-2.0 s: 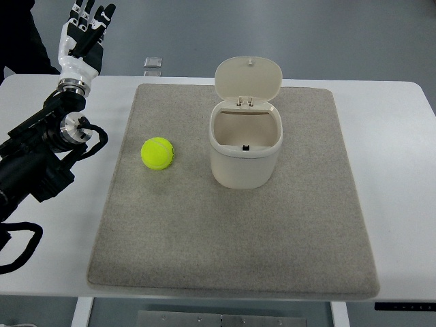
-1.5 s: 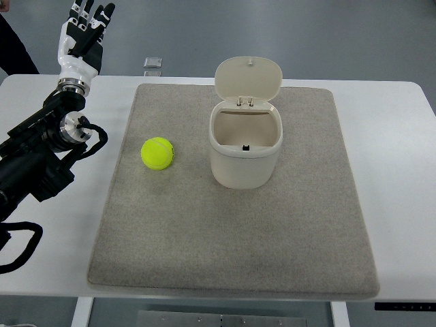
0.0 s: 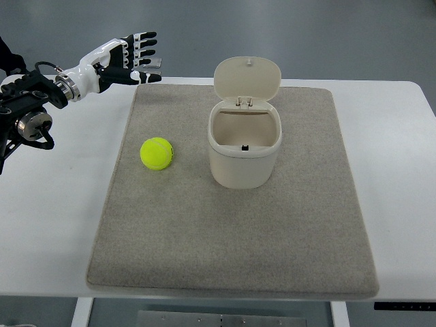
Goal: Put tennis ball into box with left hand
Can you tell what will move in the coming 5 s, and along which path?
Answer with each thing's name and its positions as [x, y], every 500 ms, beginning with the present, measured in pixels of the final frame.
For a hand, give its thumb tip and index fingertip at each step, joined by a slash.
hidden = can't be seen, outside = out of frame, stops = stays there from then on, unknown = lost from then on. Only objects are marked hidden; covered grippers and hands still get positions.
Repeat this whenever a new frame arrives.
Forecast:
black and white robot left hand: [159, 78]/[150, 61] [146, 105]/[153, 65] [146, 122]/[160, 76] [148, 135]/[170, 89] [131, 140]/[159, 92] [129, 146]/[160, 98] [131, 165]/[166, 119] [138, 164]/[172, 118] [144, 164]/[174, 118] [148, 164]/[178, 119] [149, 164]/[173, 130]

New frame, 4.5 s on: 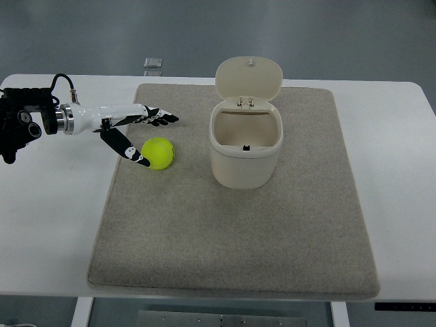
yellow tennis ball: [157, 153] [157, 153] [157, 153] [157, 153] [157, 153] [160, 151] [160, 145] [159, 140] [161, 122] [164, 109] [182, 105]
black and white robot left hand: [149, 164]/[178, 119] [149, 164]/[173, 131] [157, 167]/[181, 134] [156, 173]/[184, 136] [148, 174]/[179, 139] [156, 171]/[183, 142] [161, 164]/[182, 141] [163, 156]/[179, 136] [168, 135]/[180, 115] [172, 118]/[183, 98] [187, 115]/[204, 95]

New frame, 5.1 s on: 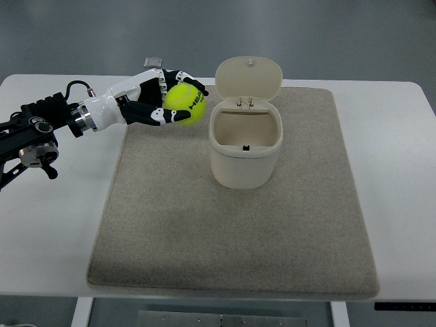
yellow tennis ball: [185, 104] [219, 92] [230, 100] [238, 104] [240, 119] [238, 144] [237, 143] [236, 146] [234, 147] [231, 147] [229, 148]
black and white robot left hand: [189, 114]/[207, 94] [224, 104]/[243, 82] [234, 111]/[253, 90] [244, 114]/[261, 94] [246, 118]/[264, 81] [248, 120]/[266, 59] [256, 110]/[274, 55] [220, 42]/[234, 16] [171, 10]/[172, 0] [137, 13]/[122, 0] [128, 16]/[110, 1]

